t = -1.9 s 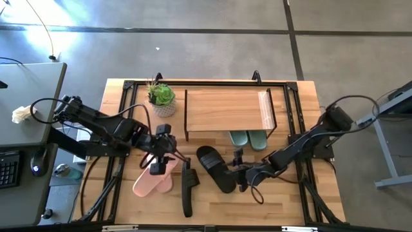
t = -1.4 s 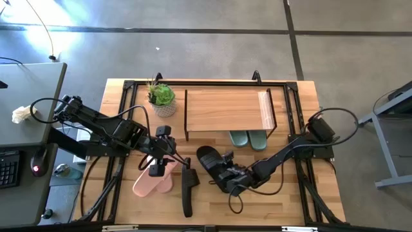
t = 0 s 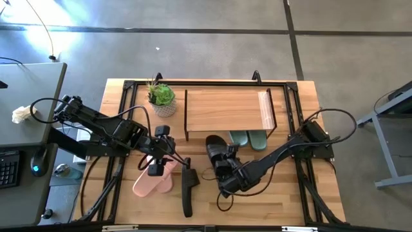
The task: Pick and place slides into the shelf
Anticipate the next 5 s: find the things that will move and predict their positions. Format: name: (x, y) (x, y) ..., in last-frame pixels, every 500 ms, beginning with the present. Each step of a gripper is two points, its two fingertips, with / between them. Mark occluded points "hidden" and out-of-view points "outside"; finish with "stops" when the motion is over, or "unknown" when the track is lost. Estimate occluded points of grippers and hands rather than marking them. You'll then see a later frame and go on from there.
black slide sandal: (220, 159) (219, 154) (218, 148) (218, 143) (218, 141) (218, 141) (218, 143) stops
robot's right gripper: (221, 151)/(221, 151) (221, 152)/(221, 152) (218, 140)/(218, 140) (218, 135)/(218, 135) (220, 132)/(220, 132) (219, 133)/(220, 131) (219, 137)/(219, 133) (220, 138)/(221, 133) (221, 138)/(222, 133) (228, 154)/(229, 149) (234, 188)/(234, 187)

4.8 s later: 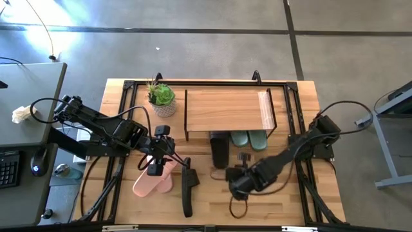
black slide sandal: (220, 144) (220, 144) (220, 144) (220, 144) (218, 140) (218, 133) (218, 130) stops
robot's right gripper: (233, 177)/(233, 174) (230, 197)/(230, 197) (224, 173)/(224, 173) (221, 171)/(221, 171) (221, 166)/(221, 166) (221, 156)/(221, 156) (223, 152)/(223, 152) (239, 161)/(239, 161) (258, 160)/(258, 160) (258, 152)/(258, 152) (257, 147)/(257, 147)

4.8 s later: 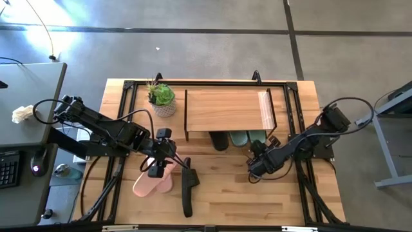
black slide sandal: (189, 186) (189, 186) (189, 186) (189, 186) (189, 186) (189, 185) (194, 181) (200, 177) (206, 172) (204, 164) (202, 159)
robot's left gripper: (175, 154)/(173, 163) (174, 155)/(173, 163) (177, 156)/(175, 164) (178, 156)/(177, 165) (179, 157)/(177, 165) (179, 157)/(178, 165) (180, 157)/(179, 166) (180, 157)/(178, 166) (180, 157)/(178, 166) (177, 165)/(175, 174) (175, 183)/(173, 192)
robot's right gripper: (257, 148)/(257, 148) (254, 151)/(254, 151) (219, 175)/(219, 174) (208, 182)/(209, 173) (197, 189)/(198, 181) (194, 181)/(197, 174) (197, 170)/(197, 169) (206, 170)/(206, 170) (209, 166)/(209, 166) (208, 154)/(208, 154) (208, 148)/(208, 148)

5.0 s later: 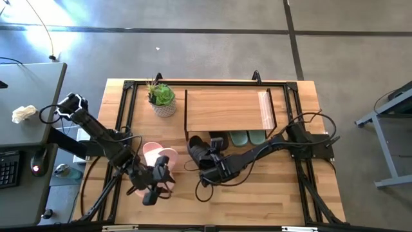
black slide sandal: (202, 159) (202, 155) (202, 155) (202, 155) (202, 155) (202, 155) (202, 155) (201, 148) (199, 138) (198, 130) (198, 128)
robot's right gripper: (208, 148)/(208, 148) (207, 144)/(207, 144) (207, 145)/(208, 143) (209, 152)/(210, 146) (212, 161)/(212, 155) (224, 187)/(224, 185) (214, 195)/(214, 195) (207, 181)/(207, 181) (202, 164)/(202, 164) (201, 155)/(201, 155) (201, 152)/(201, 152)

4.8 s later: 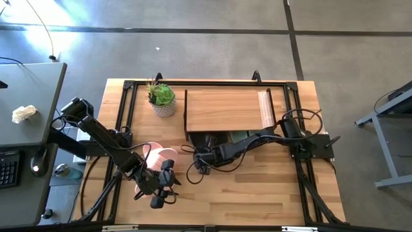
robot's left gripper: (181, 186)/(179, 195) (181, 184)/(179, 193) (180, 175)/(180, 184) (163, 180)/(161, 190) (150, 175)/(150, 184) (144, 167)/(145, 175) (148, 165)/(149, 173) (153, 165)/(154, 172) (156, 164)/(156, 170) (159, 160)/(158, 167) (160, 159)/(160, 166)
robot's right gripper: (201, 152)/(201, 152) (201, 155)/(201, 155) (203, 164)/(203, 164) (208, 167)/(208, 167) (217, 176)/(217, 176) (227, 171)/(227, 171) (230, 171)/(230, 171) stops

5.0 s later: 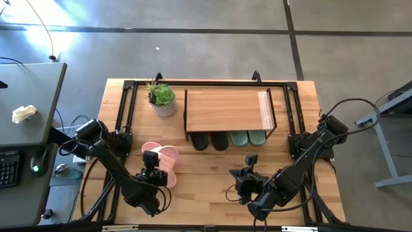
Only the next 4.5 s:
pink slide sandal: (158, 170) (158, 170) (158, 170) (160, 175) (169, 183) (184, 174) (202, 148) (205, 122) (206, 102) (202, 105)
robot's left gripper: (160, 159)/(160, 166) (160, 160)/(160, 167) (160, 160)/(160, 162) (160, 162)/(160, 163) (172, 173)/(172, 173) (184, 153)/(184, 153) (202, 130)/(202, 130) (205, 96)/(205, 96) (200, 89)/(200, 89) (198, 93)/(198, 93)
robot's right gripper: (230, 171)/(230, 171) (230, 171)/(230, 171) (230, 171)/(230, 171) (230, 171)/(230, 171) (231, 171)/(231, 171) (244, 179)/(244, 179) (241, 205)/(241, 205) (241, 162)/(241, 162) (240, 155)/(240, 155) (239, 155)/(239, 155)

